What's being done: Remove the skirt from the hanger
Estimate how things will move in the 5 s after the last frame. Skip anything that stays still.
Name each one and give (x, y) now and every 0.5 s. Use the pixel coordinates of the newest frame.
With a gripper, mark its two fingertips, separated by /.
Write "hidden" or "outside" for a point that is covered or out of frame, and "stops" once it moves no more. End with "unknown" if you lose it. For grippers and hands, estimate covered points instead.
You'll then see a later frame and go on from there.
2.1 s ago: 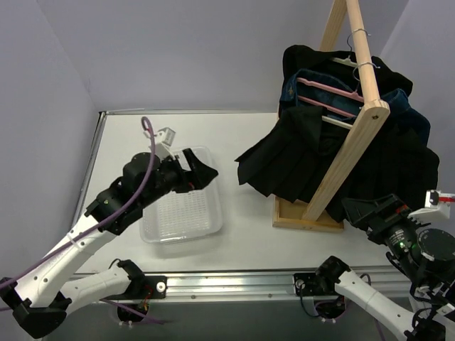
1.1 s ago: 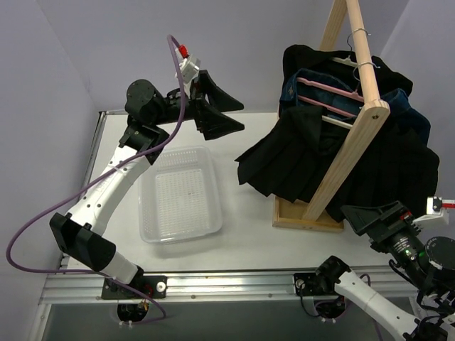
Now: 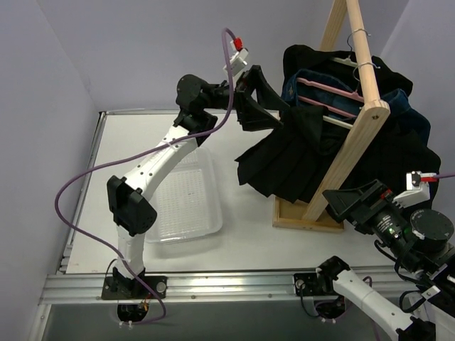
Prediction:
black pleated skirt: (340, 162) (345, 168) (342, 166) (340, 163) (342, 162) (344, 160) (338, 154) (328, 153) (324, 164) (301, 171) (260, 170)
cream hanger: (364, 135) (364, 136) (364, 136) (364, 135) (365, 135) (369, 132) (367, 124) (362, 121) (357, 135) (329, 147) (282, 147)
blue denim skirt: (354, 121) (355, 121) (354, 121) (354, 121) (355, 121) (356, 120) (357, 120) (355, 122) (354, 125) (352, 125) (344, 129)
robot's left gripper: (290, 107)/(283, 124) (306, 117)/(300, 133) (290, 103)/(286, 121) (294, 96)/(290, 114) (308, 112)/(305, 126) (314, 128)/(314, 129) (315, 120)/(315, 121) (315, 110)/(316, 111) (326, 125)/(326, 126) (289, 139)/(290, 139) (239, 145)/(239, 146)
robot's right gripper: (325, 191)/(343, 201) (333, 196)/(349, 206) (333, 198)/(349, 208) (338, 198)/(352, 208) (344, 200)/(357, 210) (346, 200)/(359, 209) (351, 200)/(364, 209) (350, 196)/(364, 206) (349, 193)/(363, 203) (337, 182)/(358, 190) (311, 161)/(339, 161)

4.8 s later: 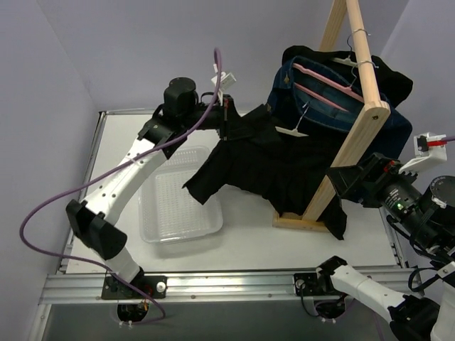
black pleated skirt: (274, 165) (244, 176) (231, 180) (225, 184) (220, 189) (219, 192) (221, 195) (224, 198) (227, 195) (225, 186) (162, 171)
cream hanger: (293, 141) (269, 155) (257, 160) (256, 164) (257, 169) (256, 172) (258, 172) (265, 170) (279, 161) (268, 147) (275, 137)
blue denim skirt: (338, 119) (351, 140) (340, 128) (344, 126) (346, 129) (335, 124) (341, 129) stops
pink hanger: (341, 98) (346, 103) (340, 95) (338, 93) (337, 96) (333, 93) stops
plain black garment: (345, 85) (356, 87) (345, 81) (342, 80) stops
robot's left gripper: (256, 133)/(257, 134) (226, 155)/(227, 156) (220, 159)/(220, 160) (217, 161)/(217, 162) (210, 169)/(211, 170) (209, 171)/(210, 172) (201, 175)/(206, 184) (194, 194)/(197, 199) (184, 194)/(184, 194) (196, 179)/(196, 179) (160, 124)/(160, 124)
robot's right gripper: (327, 169)/(354, 172) (294, 154)/(320, 152) (272, 140)/(287, 139) (238, 145)/(250, 144) (245, 150)/(251, 150) (249, 152)/(250, 152) (246, 154)/(246, 154) (262, 151)/(262, 151) (285, 142)/(285, 142) (263, 123)/(263, 123) (257, 115)/(257, 115)

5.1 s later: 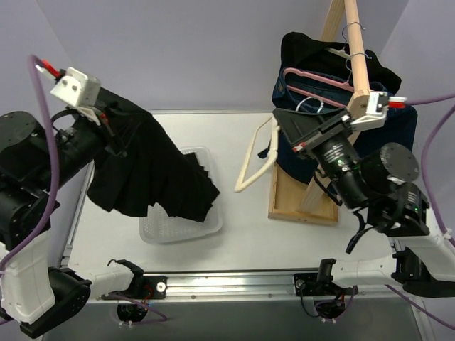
black pleated skirt: (144, 167) (175, 168) (166, 183) (165, 194) (174, 197) stops
cream hanger: (280, 135) (289, 138) (289, 137) (277, 142) (262, 151) (252, 163) (258, 161) (254, 157) (245, 157) (243, 152) (255, 156)
robot's left gripper: (146, 115)/(146, 115) (172, 117)/(172, 117) (148, 140)/(149, 140) (172, 165)/(173, 165) (198, 175)/(198, 175) (169, 171)/(188, 173) (174, 124)/(186, 142) (198, 154)/(200, 173) (205, 164)/(205, 165) (201, 157)/(202, 158) (220, 158)/(221, 158)
robot's right gripper: (276, 109)/(276, 109) (286, 115)/(286, 115) (285, 115)/(285, 115) (275, 123)/(275, 123) (256, 134)/(256, 134) (244, 142)/(244, 142) (254, 140)/(254, 140) (250, 135)/(250, 135) (243, 133)/(244, 133) (251, 134)/(276, 138) (329, 109)/(329, 109)

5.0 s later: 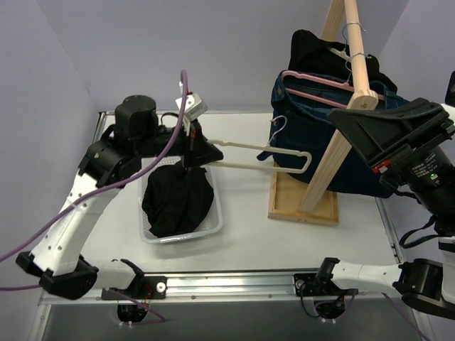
cream hanger: (256, 157) (308, 135) (333, 139) (354, 134) (364, 122) (352, 116) (344, 115) stops
robot's left gripper: (223, 156)/(223, 157) (270, 117)/(270, 117) (294, 127)/(294, 127) (314, 125)/(314, 126) (316, 110)/(316, 110) (299, 106)/(298, 107) (292, 107)/(286, 123) (244, 56)/(248, 77) (262, 64)/(265, 82) (269, 71)/(270, 90) (291, 83)/(291, 104)
robot's right gripper: (329, 109)/(329, 109) (314, 99)/(314, 99) (308, 96)/(308, 96) (297, 92)/(297, 92) (301, 95)/(301, 95) (319, 95)/(319, 95) (318, 96)/(318, 95) (288, 98)/(288, 98) (287, 98)/(287, 98) (283, 96)/(283, 96) (283, 96)/(283, 96)

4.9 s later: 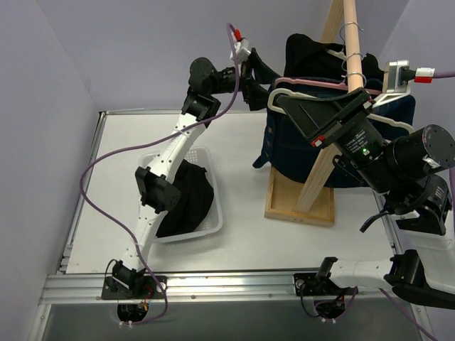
cream hanger: (341, 114) (342, 115) (343, 114) (357, 123) (354, 120) (357, 118) (359, 118) (358, 123) (355, 120) (356, 121) (358, 122)
blue denim skirt: (338, 131) (336, 130) (339, 129) (338, 127) (308, 123) (270, 142) (233, 170) (214, 169) (217, 174) stops
pink hanger: (330, 94) (332, 93) (339, 87) (340, 80) (302, 85) (260, 104) (226, 126) (216, 133) (219, 138) (219, 141) (223, 145)
wooden clothes rack: (323, 112) (323, 112) (324, 112) (331, 115) stops
robot's left gripper: (285, 79)/(285, 100) (300, 97)/(300, 100) (304, 95)/(304, 97) (306, 91)/(306, 93) (269, 85)/(269, 87) (223, 106)/(223, 108) (197, 130)/(199, 132) (182, 140)/(184, 142) (186, 145)/(188, 147) (187, 147)/(189, 149) (183, 140)/(192, 152)
robot's right gripper: (282, 96)/(283, 96) (290, 97)/(290, 97) (290, 86)/(290, 86) (289, 86)/(289, 86) (294, 92)/(295, 92) (220, 100)/(239, 100) (183, 101)/(198, 102) (207, 110)/(223, 111) (210, 117)/(222, 117) (220, 117)/(220, 117) (229, 121)/(229, 121)

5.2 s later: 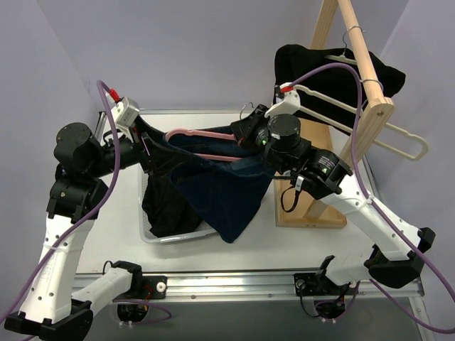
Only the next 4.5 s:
black pleated skirt: (177, 198) (177, 198) (177, 198) (177, 198) (177, 198) (177, 198) (177, 198) (172, 200) (167, 200) (167, 200)
cream hanger: (359, 122) (357, 123) (357, 120) (359, 120) (364, 122) (370, 120) (354, 127) stops
blue denim skirt: (217, 175) (239, 190) (241, 191) (242, 189) (251, 192) (254, 194) (254, 194) (248, 194) (214, 132) (170, 170)
pink hanger: (225, 146) (243, 140) (243, 140) (252, 140) (260, 131) (273, 133) (297, 134) (303, 138) stops
white plastic basket: (180, 195) (180, 195) (180, 195) (180, 195) (180, 195) (180, 195) (180, 195) (172, 195) (168, 196) (168, 196)
robot's left gripper: (182, 141)/(190, 156) (188, 162)/(188, 162) (215, 166)/(220, 181) (246, 169)/(262, 186) (227, 164)/(253, 175) (237, 172)/(258, 186) (232, 184)/(250, 198) (238, 193)/(238, 193) (212, 115)/(213, 115) (163, 148)/(164, 148)
robot's right gripper: (232, 122)/(232, 122) (252, 115)/(252, 115) (249, 114)/(249, 114) (248, 112)/(248, 112) (251, 107)/(251, 107) (280, 100)/(280, 100) (309, 103)/(309, 103) (311, 106)/(311, 106) stops

